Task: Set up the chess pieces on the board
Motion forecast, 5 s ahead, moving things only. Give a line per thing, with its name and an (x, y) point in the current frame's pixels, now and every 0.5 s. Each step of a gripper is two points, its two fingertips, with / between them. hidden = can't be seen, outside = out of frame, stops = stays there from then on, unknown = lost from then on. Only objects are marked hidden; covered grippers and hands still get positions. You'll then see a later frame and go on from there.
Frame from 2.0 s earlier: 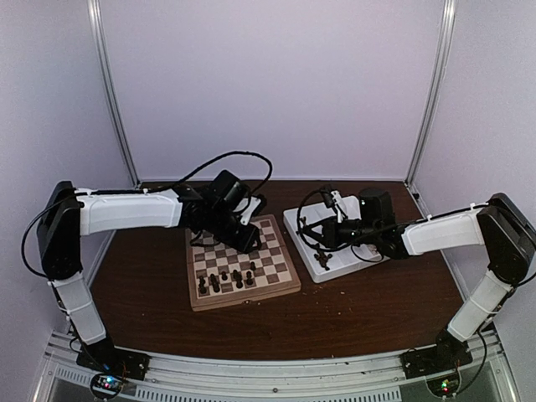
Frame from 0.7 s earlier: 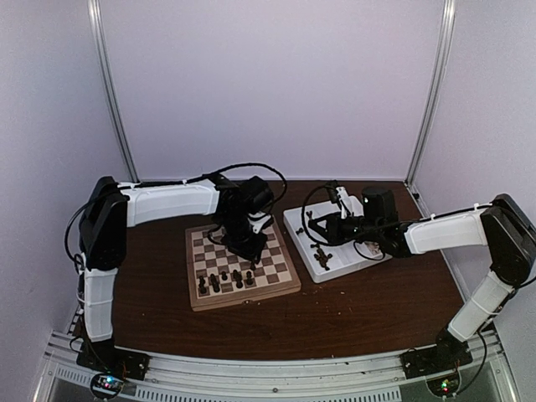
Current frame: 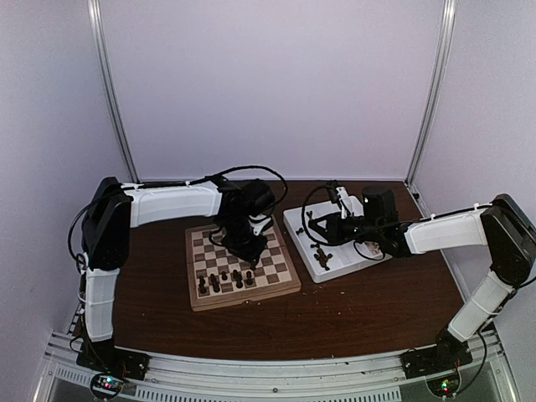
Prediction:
robot's left gripper: (249, 260)/(257, 264) (251, 263)/(254, 264) (250, 264)/(252, 266) (244, 267)/(246, 268) (244, 268)/(246, 269) (245, 269)/(247, 270) (246, 269)/(248, 270) (246, 267)/(251, 269) (245, 266)/(253, 269) (249, 256)/(256, 259) (247, 239)/(254, 243)

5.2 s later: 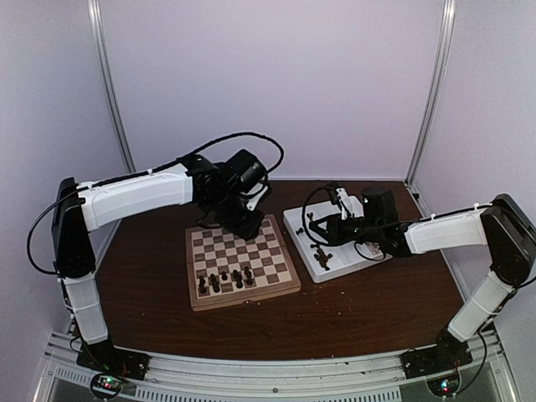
dark bishop: (311, 218) (311, 218) (311, 219) (310, 221) (306, 223) (299, 225) (292, 226) (289, 224) (287, 224) stops
robot's left gripper: (249, 232)/(257, 236) (259, 218)/(268, 222) (264, 213)/(273, 217) (249, 211)/(260, 217) (232, 216)/(253, 226) (235, 219)/(254, 224) (259, 221)/(274, 219) (274, 226)/(284, 223) (280, 223)/(289, 219) (284, 224)/(290, 221) (285, 224)/(289, 222)
robot's right gripper: (310, 226)/(312, 225) (311, 226)/(312, 226) (311, 227)/(312, 227) (310, 229)/(312, 228) (308, 230)/(310, 230) (298, 229)/(299, 229) (293, 234)/(293, 234) (289, 232)/(290, 232) (287, 232)/(287, 232) stops

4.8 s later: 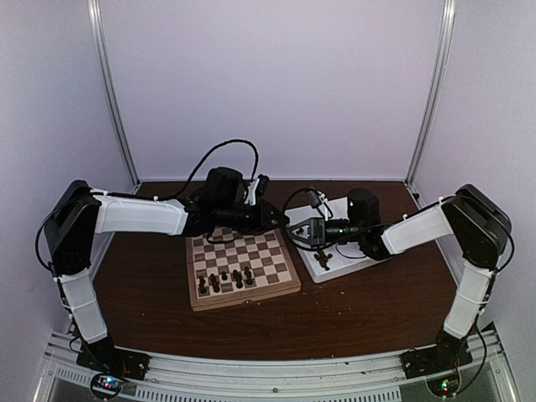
dark bishop: (286, 225) (284, 227) (278, 230) (271, 227) (273, 225) (276, 222) (287, 217) (299, 217) (303, 219) stops
robot's left gripper: (285, 224)/(289, 222) (285, 224)/(288, 223) (280, 227)/(284, 226) (272, 220)/(276, 219) (267, 223)/(271, 223) (272, 219)/(276, 218) (283, 211)/(286, 208) (296, 210)/(298, 206) (302, 217)/(304, 214) (302, 217)/(304, 214) (291, 221)/(302, 213)
robot's right gripper: (284, 233)/(285, 233) (284, 235)/(286, 234) (284, 236)/(292, 233) (285, 235)/(295, 231) (289, 233)/(301, 228) (299, 226)/(316, 220) (310, 229)/(324, 220) (310, 221)/(321, 214) (305, 225)/(313, 219) (305, 223)/(307, 222) (310, 220)/(312, 219)

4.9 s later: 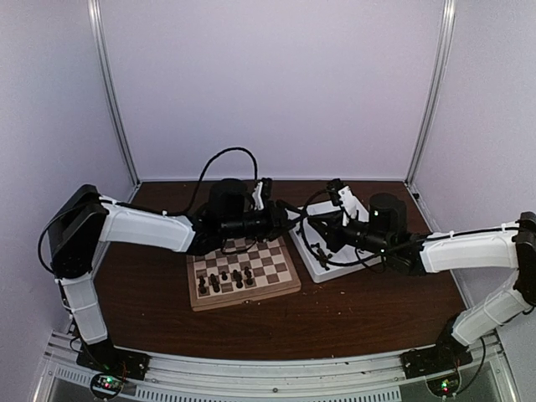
dark bishop: (306, 216) (300, 212) (295, 230) (291, 261) (289, 270) stops
robot's left gripper: (295, 223)/(305, 215) (252, 193)/(270, 191) (214, 206)/(235, 214) (207, 210)/(227, 221) (199, 213)/(220, 225) (198, 214)/(219, 228) (197, 214)/(218, 228) (186, 211)/(216, 228) (214, 220)/(243, 238) (257, 239)/(281, 252) (283, 253)/(297, 260)
robot's right gripper: (310, 220)/(311, 219) (307, 221)/(308, 220) (301, 226)/(303, 225) (295, 261)/(297, 260) (291, 272)/(293, 271) (290, 275)/(293, 274) (285, 272)/(293, 268) (280, 247)/(302, 237) (310, 225)/(340, 211) (324, 220)/(355, 211) (330, 225)/(361, 219)

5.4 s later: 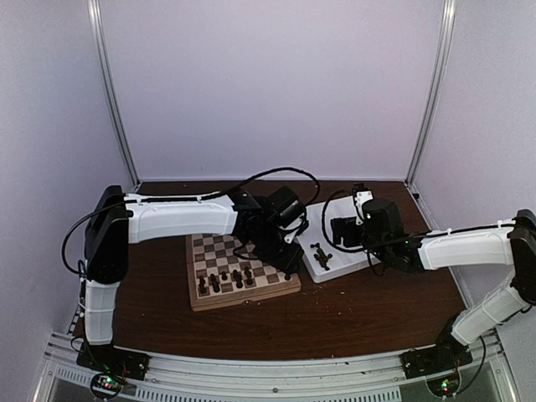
dark bishop: (287, 274) (287, 274) (287, 274) (287, 274) (287, 274) (281, 268) (271, 258) (245, 268) (228, 279) stops
robot's left gripper: (283, 264)/(299, 271) (283, 268)/(296, 274) (285, 269)/(296, 274) (286, 270)/(294, 274) (284, 272)/(291, 276) (286, 269)/(290, 271) (279, 250)/(282, 252) (241, 264)/(245, 266) (222, 276)/(226, 278) stops

